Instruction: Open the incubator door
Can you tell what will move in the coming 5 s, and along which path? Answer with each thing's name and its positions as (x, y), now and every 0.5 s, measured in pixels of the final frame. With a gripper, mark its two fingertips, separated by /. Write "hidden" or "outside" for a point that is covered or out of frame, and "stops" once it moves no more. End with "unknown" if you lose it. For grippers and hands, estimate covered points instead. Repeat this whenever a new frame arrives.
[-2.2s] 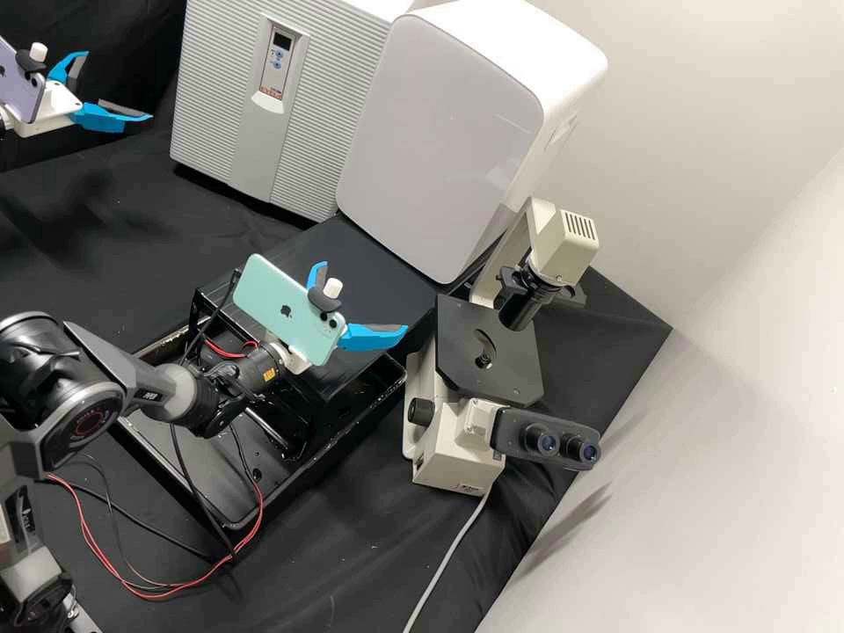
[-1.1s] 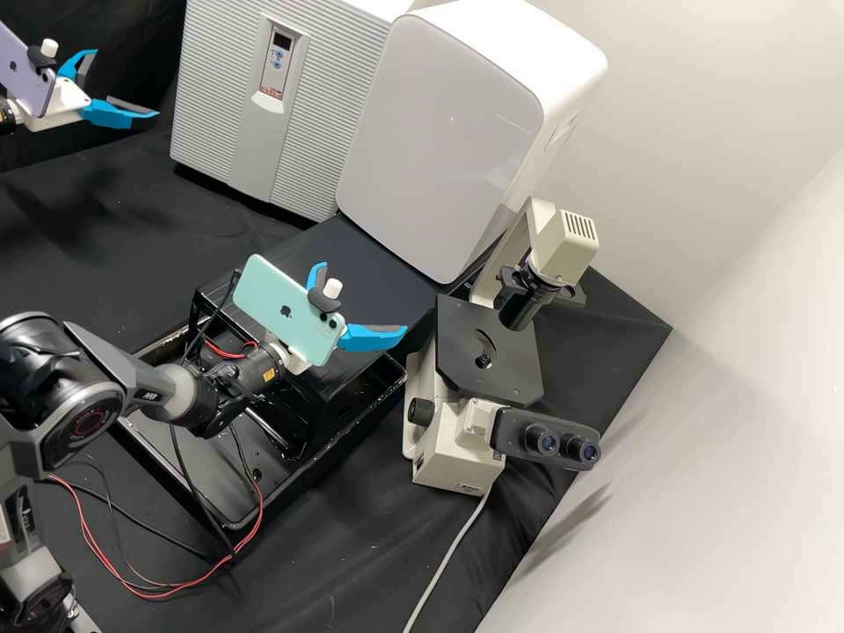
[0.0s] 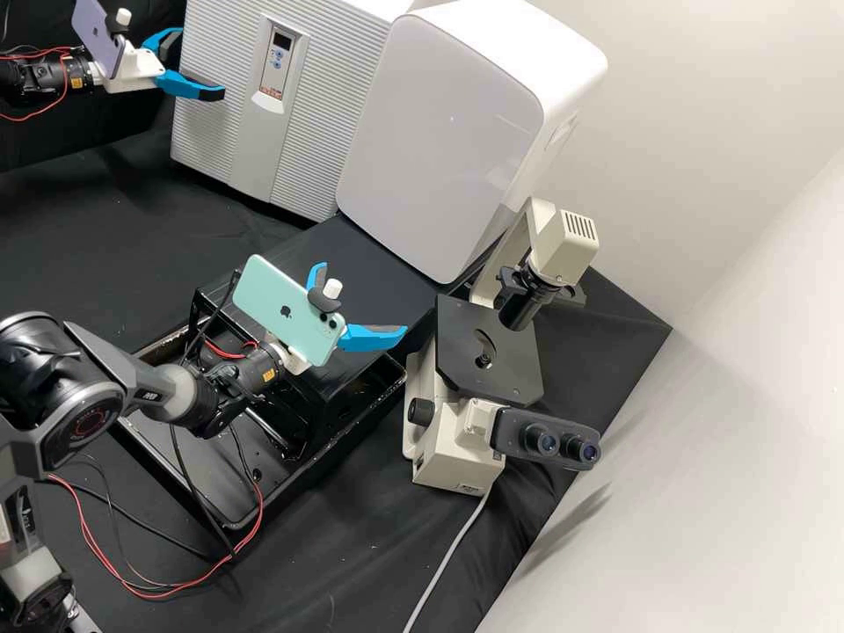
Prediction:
left gripper: (185, 29)/(226, 94) (191, 29)/(233, 93) (193, 36)/(235, 98) (190, 45)/(232, 107) stops

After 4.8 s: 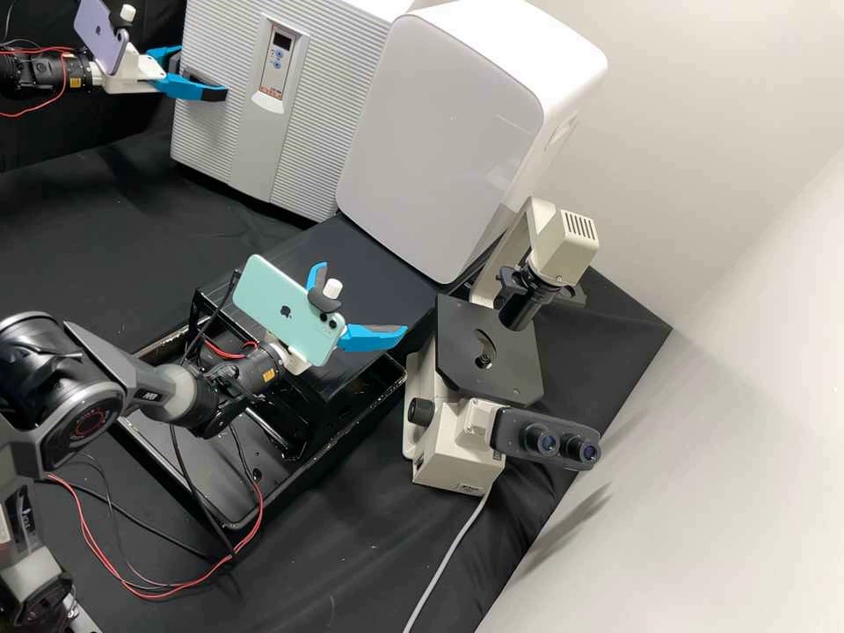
ribbed white incubator door: (270, 91) (270, 91) (270, 91) (270, 91) (269, 92) (269, 92) (265, 97) (262, 107) (265, 116) (269, 123) (269, 123)
left gripper: (190, 46)/(228, 94) (188, 47)/(222, 89) (187, 47)/(219, 88) (185, 50)/(214, 84) (183, 53)/(203, 79) (182, 53)/(203, 79) (173, 63)/(190, 87) (155, 61)/(164, 84) (117, 52)/(130, 75) (127, 96)/(140, 117) (161, 129)/(171, 152)

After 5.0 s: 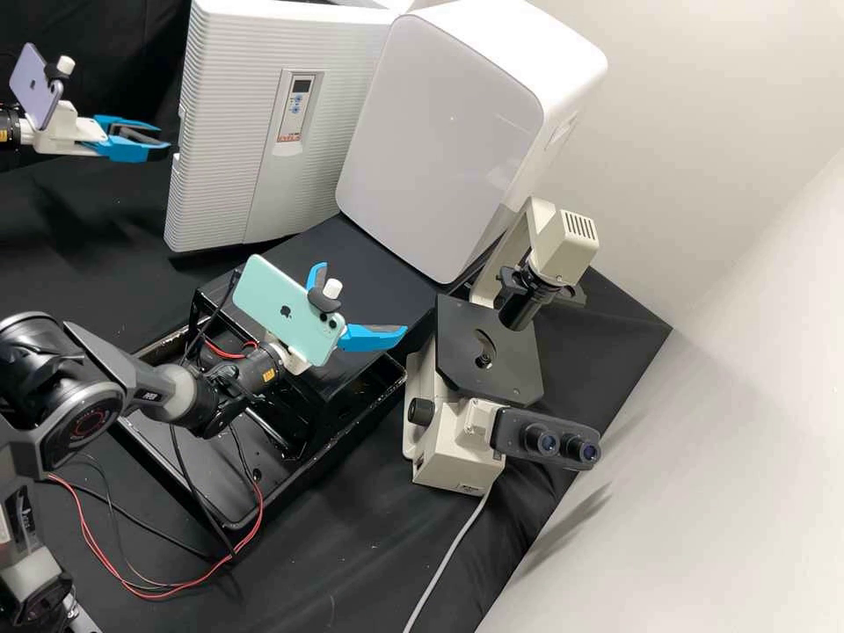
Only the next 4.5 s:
ribbed white incubator door: (269, 123) (273, 127) (276, 129) (277, 130) (279, 131) (283, 135) (290, 140) (298, 144) stops
left gripper: (161, 129)/(171, 152) (181, 162)/(186, 186) (186, 162)/(191, 183) (192, 159)/(197, 181) (197, 156)/(202, 178) (208, 158)/(213, 184) (224, 167)/(226, 195) (235, 173)/(235, 196) (160, 107)/(178, 137) (96, 69)/(142, 112)

